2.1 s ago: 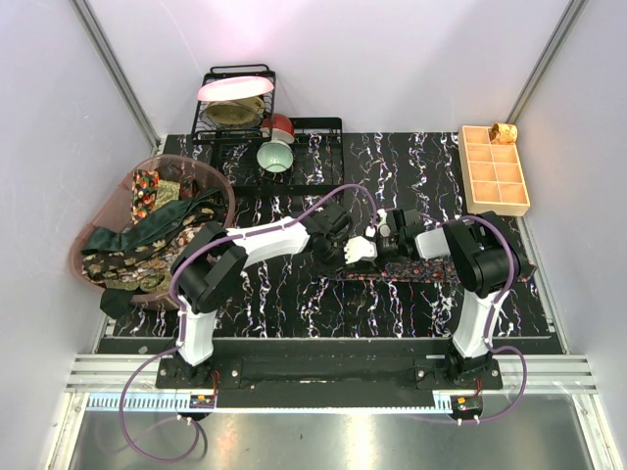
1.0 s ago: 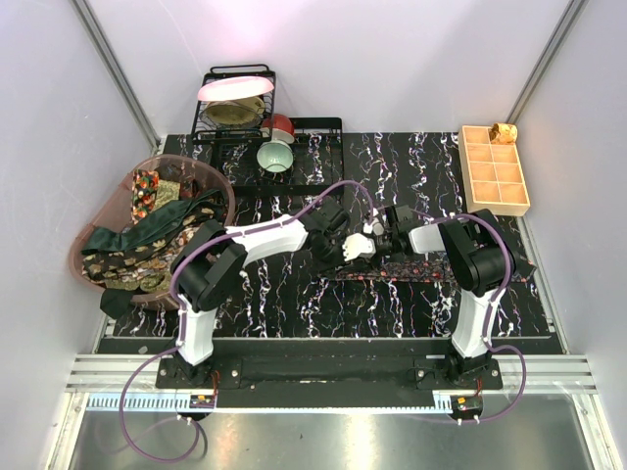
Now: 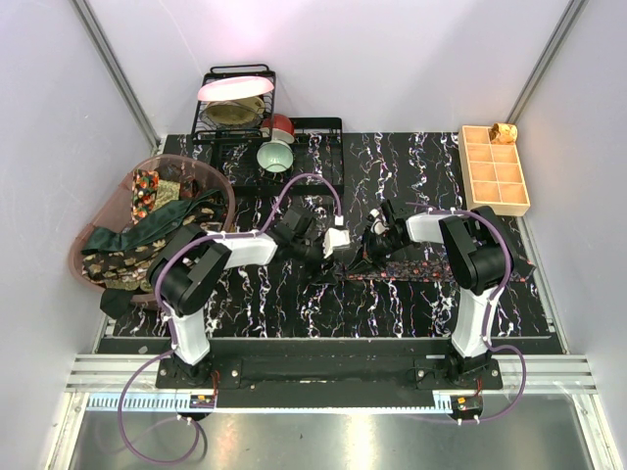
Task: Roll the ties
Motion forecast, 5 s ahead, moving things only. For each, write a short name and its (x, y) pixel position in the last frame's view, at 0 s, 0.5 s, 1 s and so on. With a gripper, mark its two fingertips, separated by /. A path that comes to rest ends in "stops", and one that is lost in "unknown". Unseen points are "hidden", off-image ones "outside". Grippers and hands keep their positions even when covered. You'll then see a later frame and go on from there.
robot's left gripper: (335, 264)/(337, 281) (338, 269)/(338, 276) (337, 268)/(338, 275) (336, 268)/(338, 276) (331, 263)/(334, 281) (350, 258)/(352, 278) (356, 268)/(358, 278) (351, 267)/(352, 275) (338, 269)/(339, 276) (338, 270)/(339, 277) (337, 264)/(338, 271)
robot's right gripper: (348, 274)/(348, 274) (347, 271)/(350, 274) (349, 263)/(355, 269) (347, 269)/(347, 269) (355, 272)/(355, 272) (362, 274)/(362, 274) (363, 274)/(363, 274) (364, 268)/(368, 270) (363, 262)/(369, 267) stops

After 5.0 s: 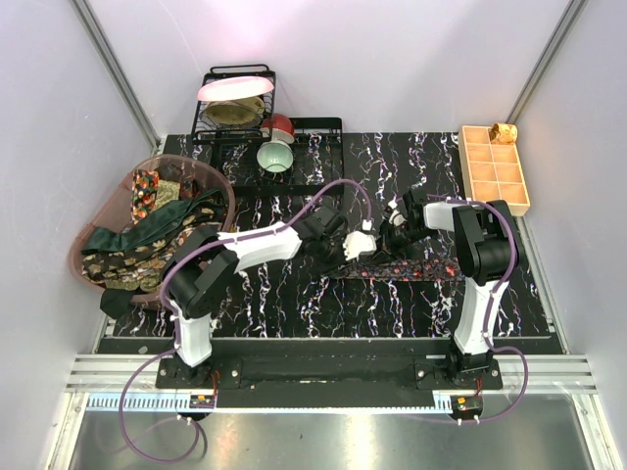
robot's left gripper: (337, 265)/(338, 273) (336, 264)/(338, 271) (337, 264)/(339, 273) (337, 264)/(339, 273) (337, 264)/(339, 273) (335, 260)/(338, 277) (335, 250)/(339, 271) (342, 258)/(344, 277) (347, 264)/(348, 273) (341, 267)/(342, 276) (340, 267)/(341, 276)
robot's right gripper: (366, 264)/(366, 264) (366, 264)/(366, 264) (362, 256)/(367, 259) (348, 262)/(353, 267) (345, 266)/(348, 269) (349, 269)/(349, 269) (354, 272)/(354, 272) (354, 272)/(354, 272) (355, 270)/(356, 271) (357, 258)/(365, 265) (350, 265)/(350, 265)

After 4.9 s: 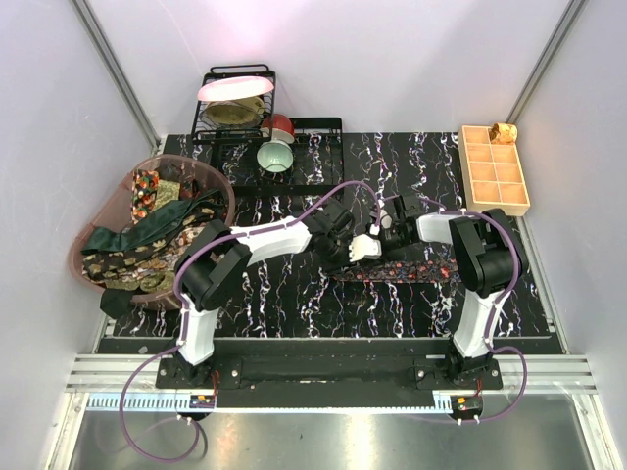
robot's left gripper: (340, 267)/(341, 276) (339, 262)/(340, 280) (342, 260)/(346, 282) (353, 263)/(356, 278) (353, 268)/(354, 277) (350, 270)/(351, 279) (350, 270)/(351, 279) (345, 265)/(348, 284) (354, 259)/(357, 280) (357, 272)/(359, 280) (357, 272)/(357, 280)
robot's right gripper: (349, 264)/(352, 266) (354, 270)/(354, 270) (360, 272)/(360, 272) (361, 272)/(361, 272) (361, 272)/(361, 272) (363, 256)/(372, 263) (355, 267)/(360, 271) (360, 274)/(360, 274) (366, 276)/(366, 276) (366, 276)/(366, 276) (366, 260)/(376, 266)

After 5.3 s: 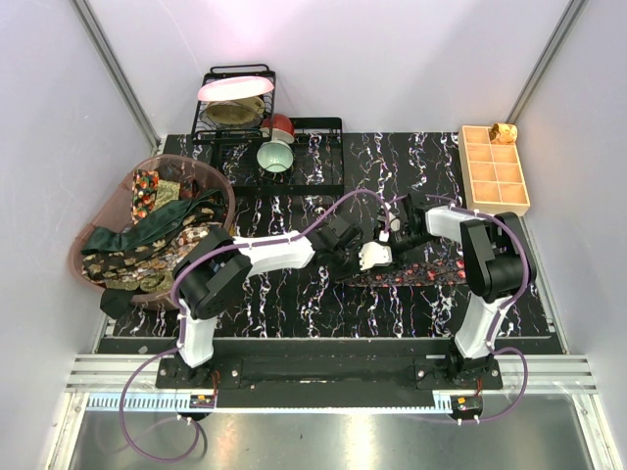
robot's left gripper: (353, 271)/(354, 279) (352, 269)/(353, 283) (351, 265)/(353, 287) (362, 265)/(364, 287) (366, 270)/(367, 280) (362, 270)/(364, 279) (360, 267)/(360, 277) (352, 272)/(352, 281) (350, 270)/(350, 280) (350, 270)/(350, 281) (344, 253)/(349, 281)
robot's right gripper: (361, 270)/(366, 274) (366, 275)/(366, 275) (374, 276)/(374, 276) (374, 277)/(374, 277) (375, 274)/(376, 275) (382, 274)/(382, 274) (379, 277)/(379, 277) (376, 276)/(378, 277) (360, 264)/(367, 269) (358, 270)/(358, 270) (364, 278)/(364, 278)

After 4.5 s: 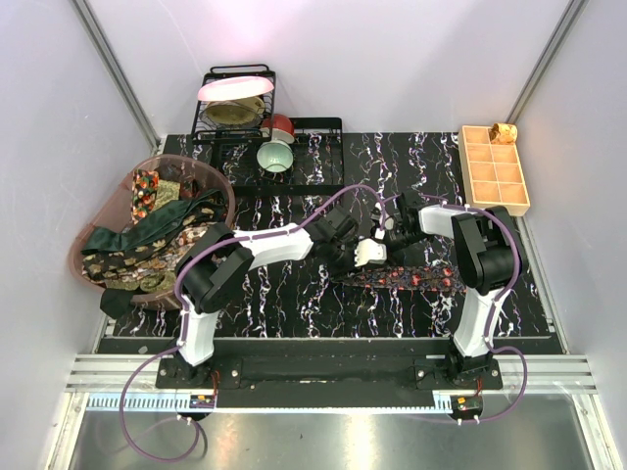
dark red floral tie: (410, 278) (410, 278) (410, 278) (410, 278) (410, 278) (410, 276) (410, 272) (408, 271) (407, 271) (405, 270) (401, 266)
robot's left gripper: (350, 269)/(350, 281) (344, 250)/(350, 278) (332, 214)/(346, 246) (343, 254)/(348, 282) (355, 261)/(356, 287) (357, 271)/(357, 285) (357, 266)/(357, 284) (346, 264)/(348, 286) (358, 267)/(359, 283) (355, 271)/(356, 280) (347, 269)/(348, 279)
robot's right gripper: (358, 270)/(358, 270) (365, 278)/(365, 278) (366, 279)/(366, 279) (366, 279)/(366, 279) (366, 279)/(366, 279) (367, 279)/(367, 279) (368, 279)/(368, 279) (366, 279)/(366, 279) (366, 279)/(366, 279) (373, 273)/(375, 274) (377, 270)/(380, 272)

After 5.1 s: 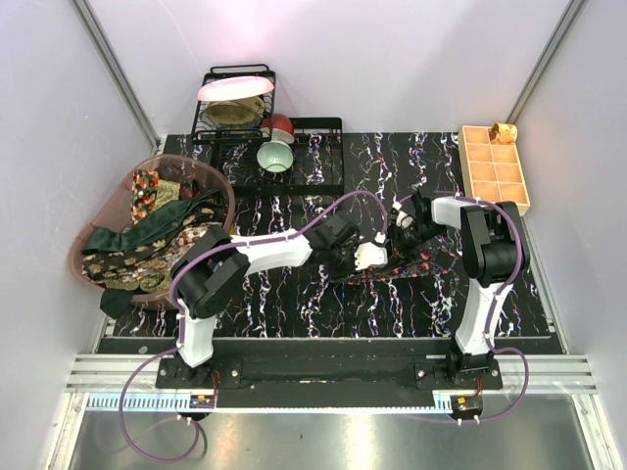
robot's left gripper: (347, 269)/(348, 279) (345, 263)/(348, 272) (344, 264)/(345, 273) (345, 264)/(345, 273) (345, 264)/(345, 274) (345, 263)/(346, 277) (351, 256)/(354, 276) (350, 258)/(355, 276) (347, 257)/(351, 277) (356, 259)/(358, 271) (362, 261)/(364, 274)
robot's right gripper: (378, 269)/(380, 270) (378, 270)/(379, 271) (376, 269)/(378, 271) (355, 264)/(360, 268) (354, 267)/(357, 269) (357, 269)/(357, 269) (363, 271)/(363, 271) stops

